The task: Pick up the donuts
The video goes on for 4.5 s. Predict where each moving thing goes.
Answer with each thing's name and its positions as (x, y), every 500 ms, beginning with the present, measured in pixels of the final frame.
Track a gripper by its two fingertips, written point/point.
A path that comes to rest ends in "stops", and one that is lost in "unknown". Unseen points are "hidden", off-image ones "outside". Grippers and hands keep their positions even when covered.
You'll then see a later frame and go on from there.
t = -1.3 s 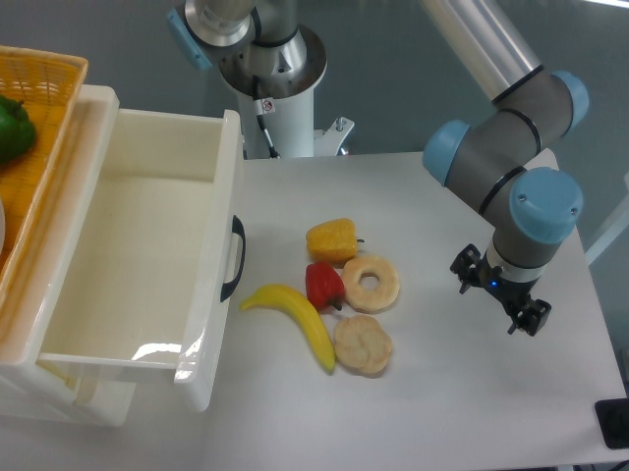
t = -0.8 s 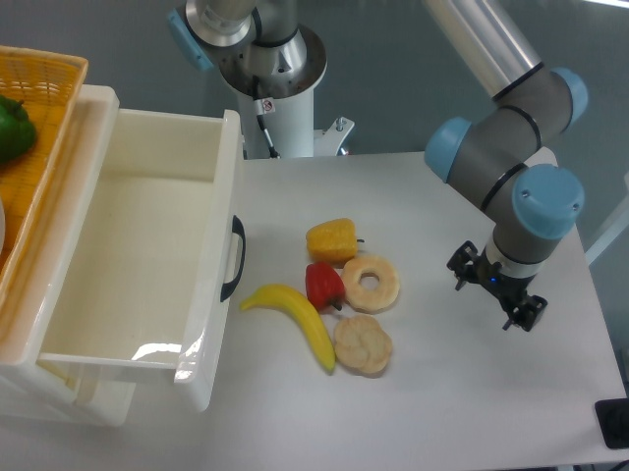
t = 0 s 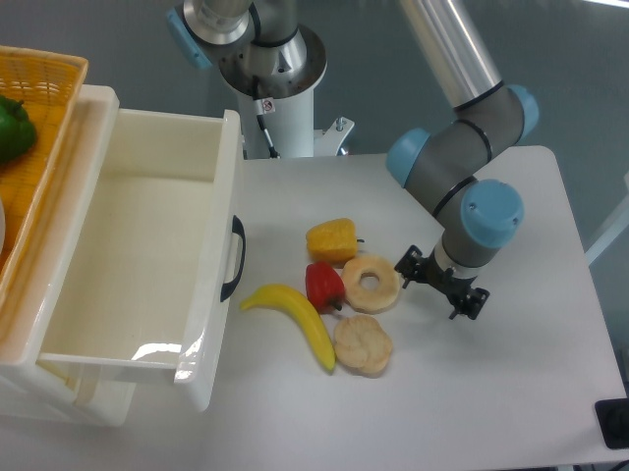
ring donut: (371, 284) (371, 284) (371, 284) (371, 284) (371, 284) (378, 289) (396, 301) (428, 315) (468, 324) (507, 334)
gripper: (450, 312)/(406, 285) (434, 307)/(391, 282) (417, 310)/(374, 285) (414, 303)/(372, 277) (413, 300)/(377, 279) (409, 300)/(387, 287) (417, 305)/(408, 299) (450, 321)/(449, 320) (501, 329)/(501, 329) (536, 340)/(536, 340)

